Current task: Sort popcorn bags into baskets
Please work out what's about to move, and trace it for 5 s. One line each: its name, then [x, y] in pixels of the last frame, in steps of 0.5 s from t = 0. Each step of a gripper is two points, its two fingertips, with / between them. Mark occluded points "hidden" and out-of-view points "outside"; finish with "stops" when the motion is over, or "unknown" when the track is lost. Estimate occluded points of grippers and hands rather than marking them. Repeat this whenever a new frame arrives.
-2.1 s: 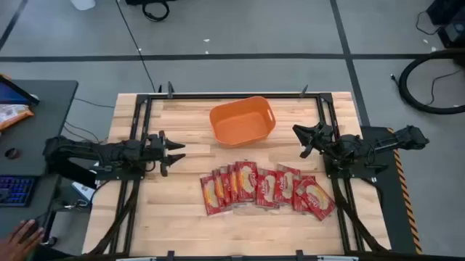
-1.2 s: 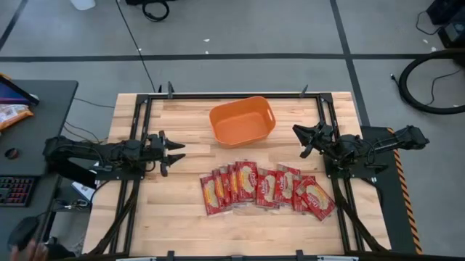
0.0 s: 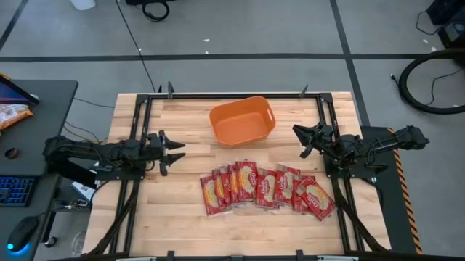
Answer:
red popcorn bag: [222, 189] [222, 189] [222, 189] [222, 189] [222, 189] [222, 189] [222, 187] [223, 177] [223, 166] [227, 155] [234, 144]
robot's left gripper: [186, 145]/[186, 153] [181, 136]/[182, 143] [186, 143]/[185, 151] [202, 171]/[200, 180] [215, 180]/[213, 189] [218, 181]/[214, 189] [220, 181]/[216, 186] [221, 183]/[220, 184] [215, 175]/[215, 176] [236, 134]/[236, 135] [236, 115]/[237, 116]

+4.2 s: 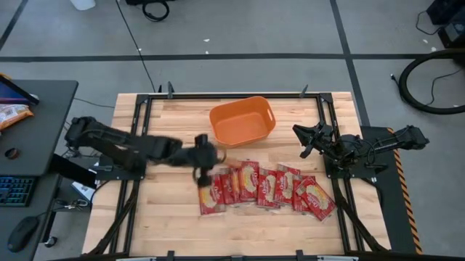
red popcorn bag: [223, 162] [230, 151] [237, 140] [244, 129] stops
red popcorn bag: [240, 183] [240, 183] [240, 183] [240, 183] [240, 183] [242, 175] [245, 166] [248, 157] [240, 122] [242, 126] [242, 127]
robot's left gripper: [222, 159]/[223, 160] [240, 123]/[241, 123] [236, 115]/[237, 117] [249, 139]/[248, 148] [234, 173]/[229, 179] [237, 177]/[232, 181] [234, 177]/[234, 178] [236, 150]/[236, 150] [231, 119]/[232, 119] [232, 119]/[232, 119] [238, 122]/[240, 127]

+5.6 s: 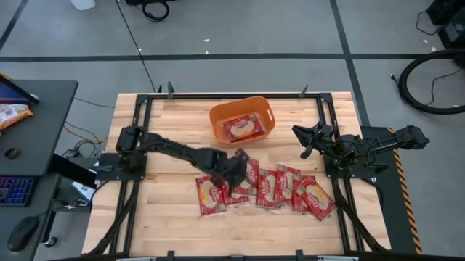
red popcorn bag: [246, 175] [247, 176] [247, 176] [249, 173] [246, 171] [244, 170] [244, 170] [246, 170] [245, 156] [242, 139] [240, 122]
robot's left gripper: [241, 167]/[237, 171] [241, 170]/[233, 173] [241, 175]/[237, 177] [243, 174]/[243, 174] [247, 167]/[247, 167] [238, 169]/[234, 172] [238, 167]/[232, 171] [238, 170]/[236, 171] [240, 167]/[240, 167] [245, 140]/[245, 140] [233, 117]/[233, 117]

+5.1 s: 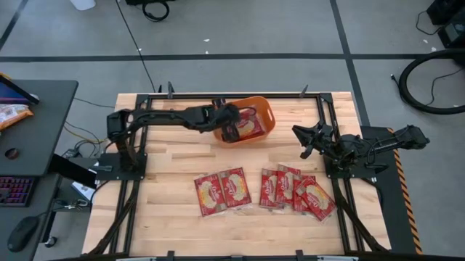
red popcorn bag: [235, 187] [235, 187] [235, 187] [235, 187] [236, 187] [239, 186] [241, 178] [248, 147] [244, 123] [242, 124] [241, 124]
robot's left gripper: [233, 116]/[233, 116] [235, 119]/[236, 123] [251, 145]/[249, 151] [236, 177]/[232, 181] [228, 180]/[222, 185] [230, 182]/[226, 185] [230, 178]/[229, 179] [239, 143]/[239, 143] [231, 125]/[231, 125] [233, 134]/[234, 135] [234, 132]/[235, 134]

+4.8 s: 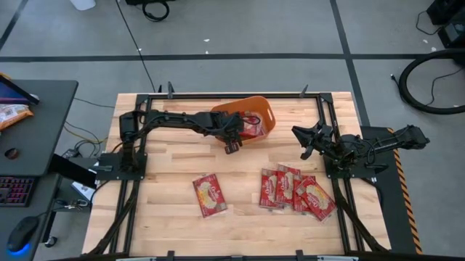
red popcorn bag: [209, 196] [209, 196] [209, 196] [209, 195] [213, 189] [219, 170] [221, 161] [221, 160] [221, 160] [221, 160] [227, 158]
robot's left gripper: [235, 135]/[235, 136] [240, 132]/[242, 138] [239, 175]/[235, 181] [208, 192]/[204, 197] [205, 189]/[199, 192] [215, 168]/[215, 173] [222, 165]/[221, 170] [223, 166]/[222, 177] [221, 163]/[220, 171] [219, 167]/[219, 168] [224, 168]/[224, 168]

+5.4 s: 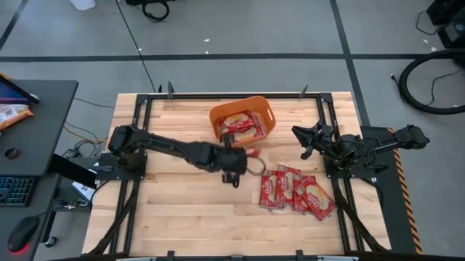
red popcorn bag: [240, 153] [251, 125] [245, 123] [239, 121] stops
red popcorn bag: [272, 189] [272, 189] [272, 189] [272, 189] [271, 189] [271, 189] [272, 188] [259, 164] [247, 126] [239, 121] [238, 121]
red popcorn bag: [287, 185] [287, 185] [287, 185] [287, 185] [287, 185] [287, 185] [288, 185] [289, 175] stops
robot's left gripper: [238, 155]/[238, 155] [242, 128]/[242, 128] [236, 120]/[236, 121] [246, 141]/[245, 146] [261, 171]/[258, 175] [267, 183]/[261, 187] [264, 187]/[263, 187] [251, 166]/[251, 166] [232, 124]/[232, 125] [240, 120]/[242, 124] [260, 152]/[260, 157]

